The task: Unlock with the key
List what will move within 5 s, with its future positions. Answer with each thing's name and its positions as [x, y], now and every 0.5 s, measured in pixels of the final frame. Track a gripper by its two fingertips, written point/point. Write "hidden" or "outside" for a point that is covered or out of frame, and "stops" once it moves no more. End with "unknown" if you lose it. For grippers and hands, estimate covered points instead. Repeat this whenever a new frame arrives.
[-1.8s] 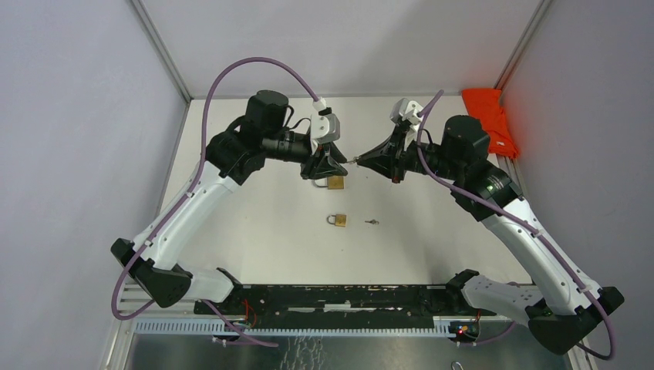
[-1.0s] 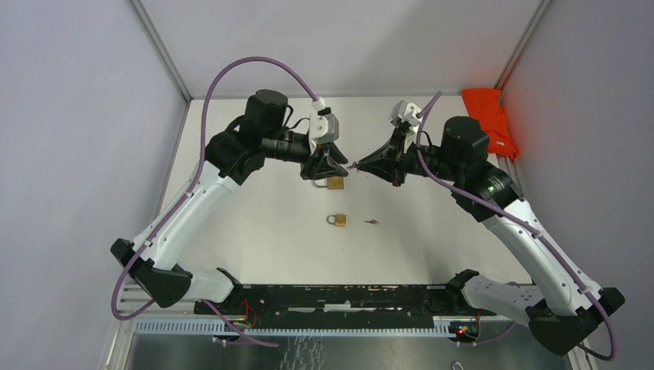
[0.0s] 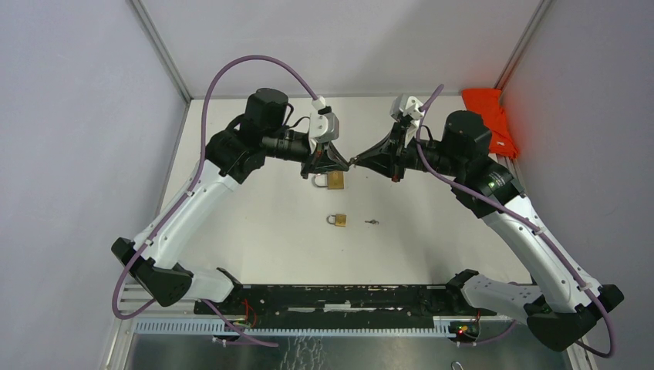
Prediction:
silver keys on a ring: [353, 162] [353, 158] [353, 157] [349, 150] [345, 180] [340, 192] stops
robot's left gripper: [349, 168]/[349, 168] [350, 165]/[350, 165] [350, 161]/[350, 161] [342, 158]/[342, 158] [337, 187]/[337, 187] [334, 199]/[334, 199] stops
robot's right gripper: [356, 158]/[356, 158] [354, 169]/[357, 160] [354, 161]/[358, 153] [371, 150]/[377, 143] [361, 184]/[364, 179] [358, 187]/[358, 181] [350, 198]/[349, 191] [345, 192]/[344, 183] [340, 195]/[339, 186] [337, 193]/[337, 193] [337, 195]/[336, 192]

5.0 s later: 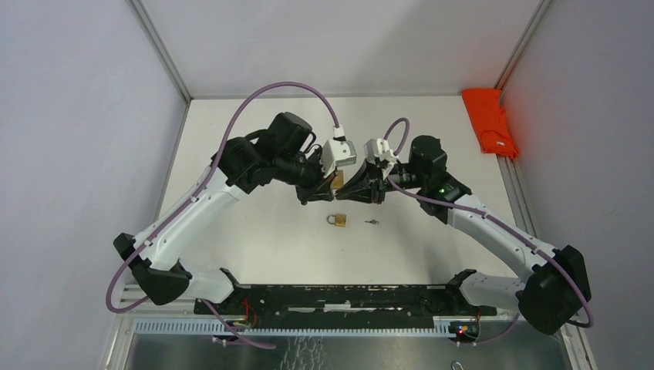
silver keys on a ring: [336, 194] [337, 192] [344, 181] [380, 161] [400, 159] [402, 161] [402, 162] [401, 163] [398, 166] [394, 171] [391, 174]
robot's left gripper: [333, 199]/[333, 199] [334, 195]/[334, 195] [325, 177]/[328, 182] [327, 161]/[330, 165] [310, 163]/[318, 164] [319, 175]/[326, 176] [316, 171]/[323, 172] [316, 174]/[323, 176] [323, 174]/[326, 175] [327, 173]/[327, 173] [322, 165]/[322, 165]
robot's right gripper: [337, 195]/[337, 193] [338, 191]/[338, 191] [344, 179]/[344, 179] [381, 156]/[381, 156] [404, 158]/[404, 158] [403, 161]/[403, 161] [403, 161]/[403, 161] [402, 162]/[402, 162] [399, 164]/[399, 164] [394, 172]/[394, 172] [392, 173]/[392, 173]

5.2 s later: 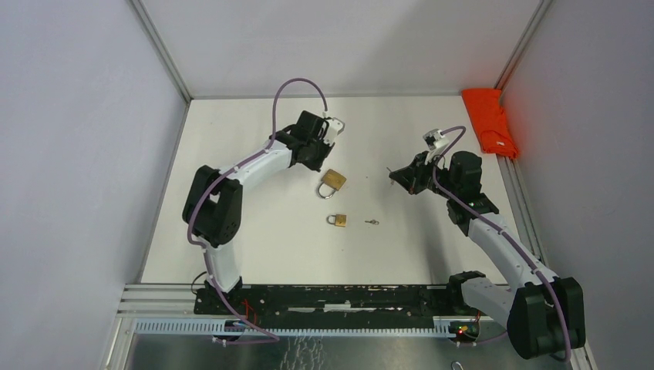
large brass padlock: [332, 183] [332, 184] [332, 184] [332, 184] [331, 184] [330, 184] [317, 184] hidden hidden hidden hidden
silver keys on a ring: [390, 175] [390, 176] [392, 175] [392, 176] [391, 177] [391, 179] [389, 182] [381, 186] [371, 190] [358, 191] [360, 204]
robot's left gripper: [321, 166]/[321, 166] [329, 175]/[339, 182] [327, 176]/[340, 185] [326, 177]/[342, 188] [327, 176]/[342, 187] [326, 176]/[342, 185] [315, 170]/[327, 185] [317, 179]/[327, 196] [333, 184]/[339, 206] [340, 190]/[340, 213] [339, 189]/[338, 211]
robot's right gripper: [391, 174]/[391, 174] [392, 175]/[392, 175] [393, 173]/[393, 173] [393, 175]/[393, 175] [392, 176]/[392, 176] [393, 177]/[393, 177] [390, 181]/[390, 181] [381, 186]/[381, 186] [373, 191]/[373, 191] [361, 191]/[361, 191] [363, 198]/[363, 198]

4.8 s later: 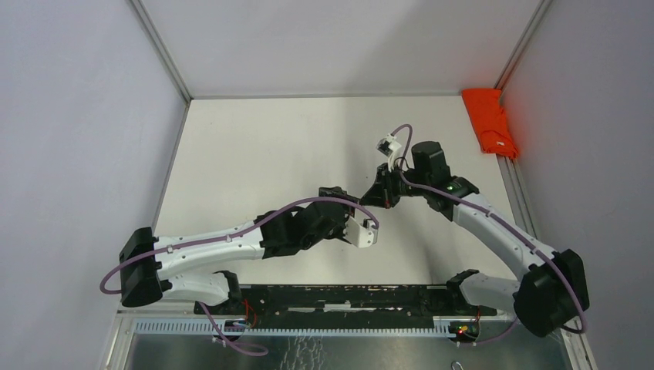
robot's right gripper: [361, 200]/[361, 200] [361, 204]/[361, 204] [354, 212]/[354, 212] [352, 207]/[352, 207] [350, 203]/[350, 203] [348, 205]/[348, 205] [349, 204]/[349, 204] [348, 206]/[348, 206] [346, 208]/[346, 208] [341, 212]/[341, 212] [338, 213]/[338, 213]

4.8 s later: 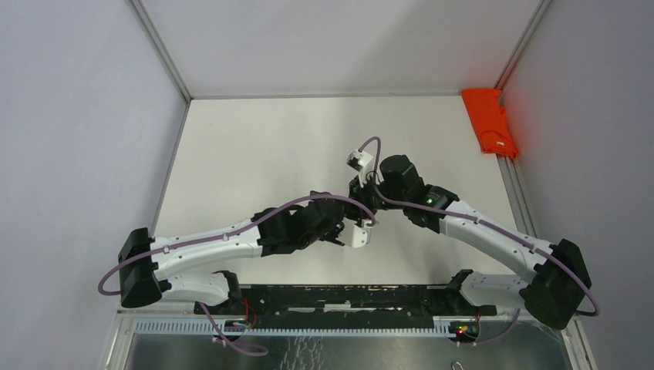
large brass padlock: hidden hidden [339, 215] [333, 216] [331, 216] [331, 216] [331, 216] [331, 217] [332, 216] [324, 219] [311, 219]
robot's left gripper: [328, 195]/[327, 217] [334, 201]/[334, 201] [343, 199]/[343, 199] [347, 208]/[347, 208] [346, 211]/[346, 211] [314, 178]/[328, 185] [319, 195]/[330, 199] [331, 227]/[342, 231] [332, 224]/[343, 229] [335, 227]/[335, 227] [316, 228]/[316, 228]
robot's right gripper: [338, 214]/[338, 214] [340, 208]/[340, 208] [353, 201]/[353, 201] [357, 208]/[357, 208] [357, 210]/[357, 210] [372, 204]/[372, 204] [374, 193]/[374, 193] [386, 189]/[386, 189] [389, 192]/[389, 192] [387, 193]/[387, 193] [383, 192]/[383, 192]

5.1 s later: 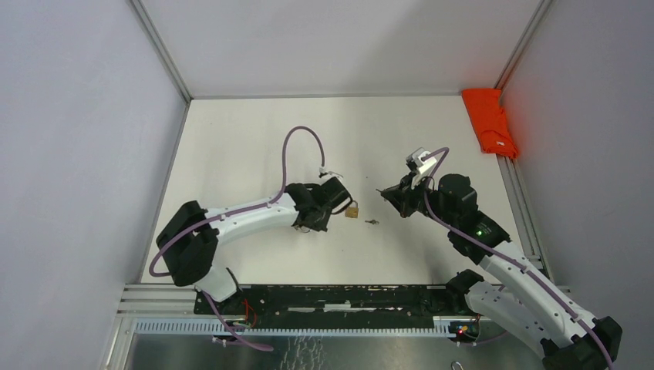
large brass padlock: [308, 218] [330, 198] [348, 196] [354, 197] [354, 197] [352, 196] [348, 190] [351, 167] [325, 171] stops
silver keys on a ring: [381, 192] [383, 188] [385, 186] [395, 186] [416, 184] [422, 186] [421, 184] [415, 182] [409, 180] stops
robot's left gripper: [315, 223]/[315, 223] [321, 181]/[321, 181] [321, 180]/[321, 180] [358, 182]/[365, 184] [361, 202]/[369, 205] [364, 205]/[373, 209] [366, 201]/[366, 201] [340, 149]/[340, 149] [336, 162]/[336, 162] [338, 157]/[345, 157] [333, 171]/[337, 172]
robot's right gripper: [383, 191]/[383, 191] [385, 186]/[385, 186] [386, 185]/[386, 185] [394, 183]/[394, 183] [419, 184]/[419, 184] [424, 185]/[424, 185] [424, 184]/[424, 184] [416, 179]/[416, 179] [411, 177]/[411, 177] stops

